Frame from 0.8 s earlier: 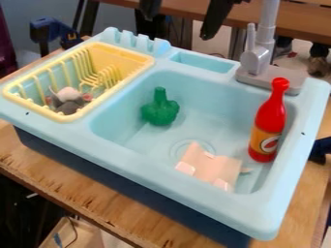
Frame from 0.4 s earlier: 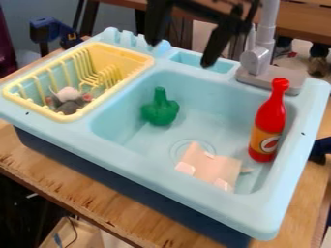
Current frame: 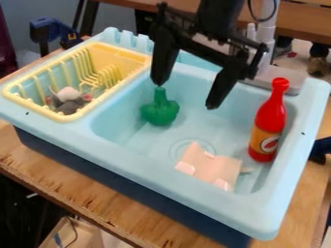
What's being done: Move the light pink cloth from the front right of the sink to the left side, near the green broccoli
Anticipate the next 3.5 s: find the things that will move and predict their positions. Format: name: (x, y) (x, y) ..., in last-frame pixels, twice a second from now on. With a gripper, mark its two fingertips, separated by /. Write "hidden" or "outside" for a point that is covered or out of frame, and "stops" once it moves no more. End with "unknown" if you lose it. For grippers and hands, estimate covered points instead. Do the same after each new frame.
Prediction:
light pink cloth: (209, 168) (209, 168) (209, 168) (209, 168) (209, 168) (209, 169) (185, 159) (154, 144)
black robot gripper: (158, 85)/(211, 108) (166, 106)/(217, 130) (169, 134)/(218, 159) (178, 153)/(226, 178) (190, 163)/(237, 185) (190, 172)/(237, 192) (164, 163)/(208, 183) (133, 145)/(173, 163)

